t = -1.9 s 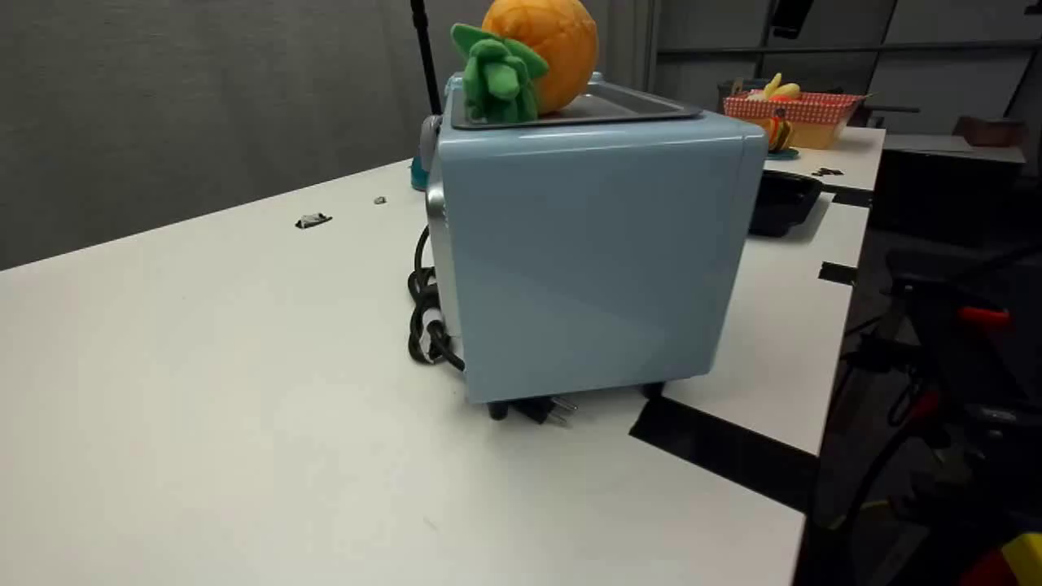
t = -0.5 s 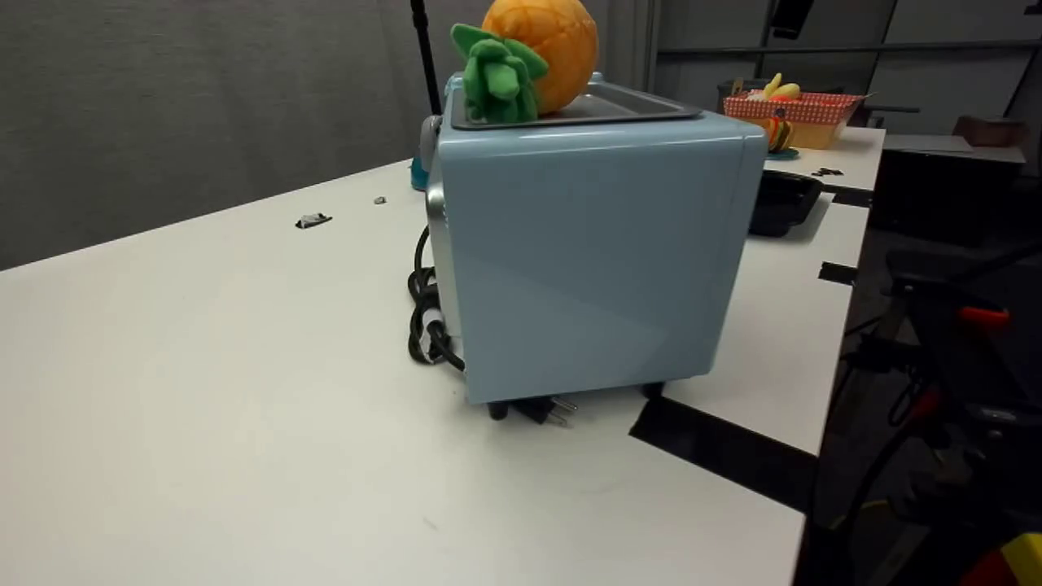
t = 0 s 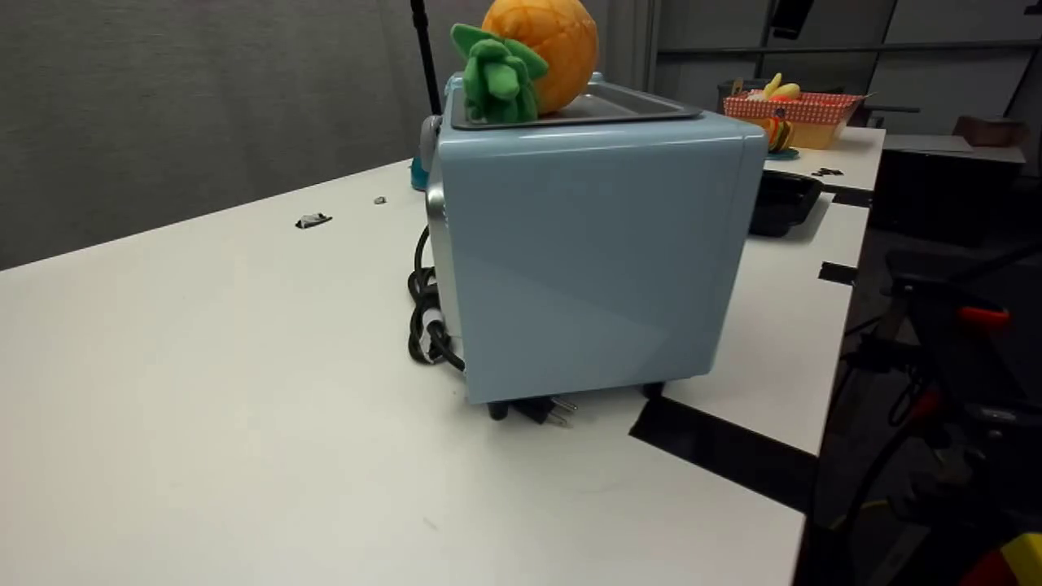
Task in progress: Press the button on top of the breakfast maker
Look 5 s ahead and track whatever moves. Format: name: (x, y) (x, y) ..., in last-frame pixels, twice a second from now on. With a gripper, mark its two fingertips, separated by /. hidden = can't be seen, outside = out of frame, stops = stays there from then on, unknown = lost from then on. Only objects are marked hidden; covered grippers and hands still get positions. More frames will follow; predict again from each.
black robot gripper: (786, 28)/(786, 37) (727, 23)/(739, 33) (665, 39)/(685, 44) (658, 39)/(681, 44) (641, 26)/(663, 33) outside outside outside outside (492, 10)/(508, 15) (492, 11)/(508, 15)

